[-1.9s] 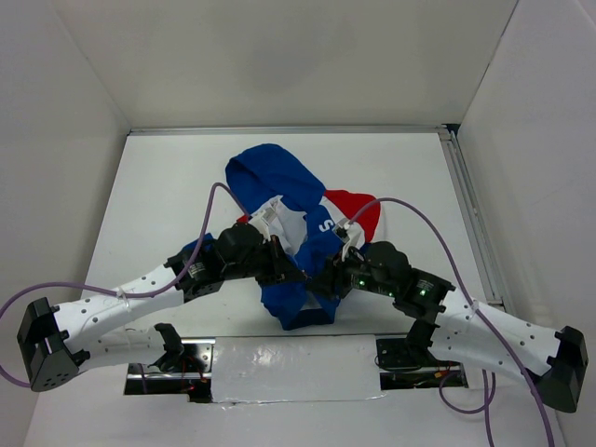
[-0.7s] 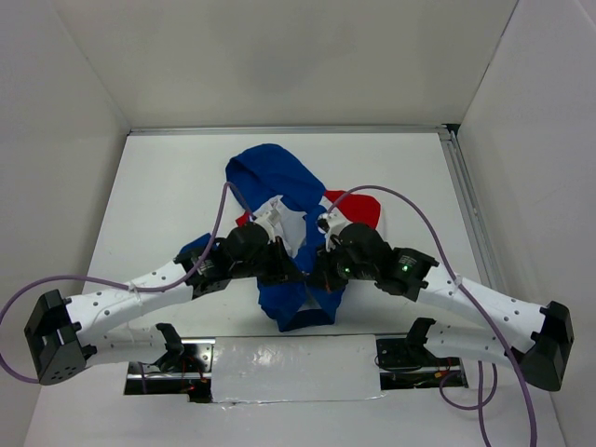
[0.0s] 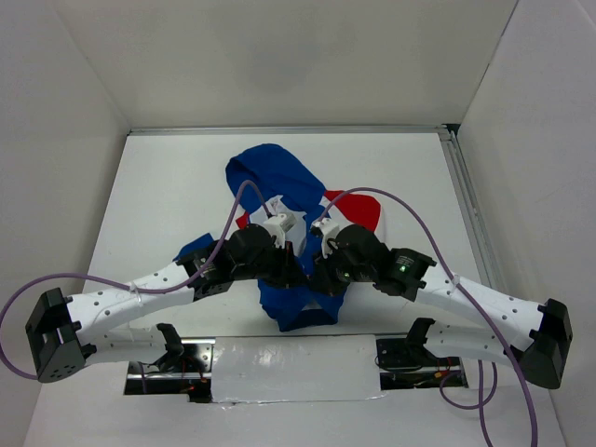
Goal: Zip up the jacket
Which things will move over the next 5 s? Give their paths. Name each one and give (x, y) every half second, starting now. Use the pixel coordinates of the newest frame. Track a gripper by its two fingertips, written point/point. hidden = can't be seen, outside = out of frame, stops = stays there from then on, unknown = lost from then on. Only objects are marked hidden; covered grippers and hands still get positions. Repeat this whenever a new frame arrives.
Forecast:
robot's right gripper: (310, 287)/(311, 285) (311, 286)/(312, 286) (310, 287)/(310, 287) (313, 285)/(313, 285) (314, 282)/(314, 282) (305, 285)/(305, 285) (301, 280)/(304, 278) (304, 277)/(307, 275) (308, 276)/(308, 275) (311, 275)/(311, 275) (303, 281)/(307, 278)

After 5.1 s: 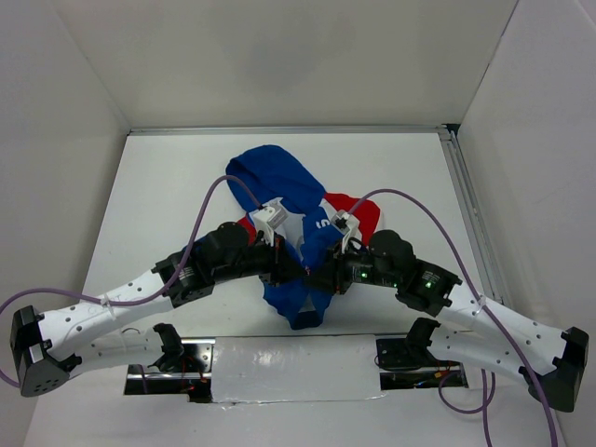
robot's left gripper: (305, 270)/(305, 270) (305, 270)/(305, 270) (306, 273)/(306, 273) (311, 270)/(311, 270) (318, 264)/(318, 264) (292, 268)/(311, 279) (296, 264)/(317, 278) (306, 251)/(320, 261) (313, 252)/(313, 252) (312, 262)/(312, 262) (306, 267)/(306, 267)
robot's right gripper: (303, 281)/(306, 278) (305, 280)/(305, 280) (306, 271)/(306, 271) (309, 263)/(309, 263) (318, 257)/(318, 257) (319, 248)/(319, 248) (316, 252)/(316, 252) (315, 252)/(315, 252) (315, 249)/(315, 249) (317, 249)/(317, 249) (315, 229)/(315, 229)

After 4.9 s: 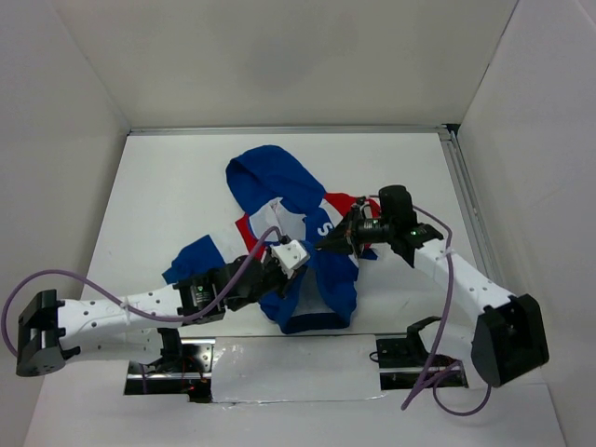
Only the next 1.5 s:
blue, red and white hooded jacket: (291, 238) (306, 234) (306, 228) (306, 228)
robot's left gripper: (307, 266)/(307, 266) (298, 287)/(298, 287) (275, 311)/(297, 332) (243, 274)/(272, 266)
robot's right gripper: (316, 244)/(316, 244) (319, 158)/(319, 158) (321, 125)/(339, 141) (389, 161)/(413, 175)

